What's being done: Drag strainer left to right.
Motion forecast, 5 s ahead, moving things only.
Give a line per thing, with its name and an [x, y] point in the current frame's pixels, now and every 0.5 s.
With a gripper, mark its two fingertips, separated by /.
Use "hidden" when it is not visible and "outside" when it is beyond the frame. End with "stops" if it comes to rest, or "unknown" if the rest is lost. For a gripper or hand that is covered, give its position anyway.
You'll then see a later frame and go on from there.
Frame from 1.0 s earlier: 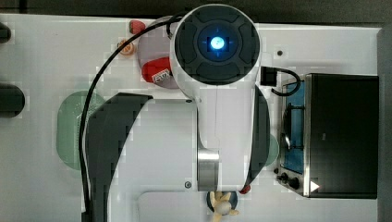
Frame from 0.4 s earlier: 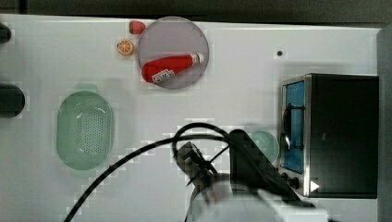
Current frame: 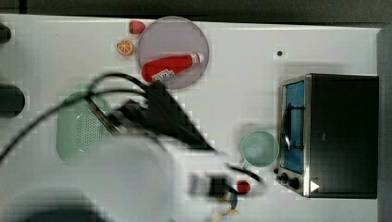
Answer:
green oval strainer: [85, 130] [85, 130] [85, 130] [87, 130] [95, 130] [107, 128] [120, 126] [150, 125] [181, 125] [201, 128] [208, 130]
gripper: [172, 156]/[139, 116] [93, 158]/[81, 128] [66, 157]/[58, 128] [87, 153]/[83, 127] [114, 149]/[115, 124] [125, 140]/[125, 115] [140, 142]/[141, 117] [172, 146]/[174, 121] [198, 141]/[200, 117] [215, 143]/[217, 119] [222, 144]/[223, 120]

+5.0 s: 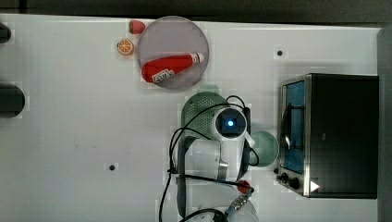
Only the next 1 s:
gripper: [223, 144]/[223, 120] [219, 143]/[211, 118] [234, 131]/[213, 101]

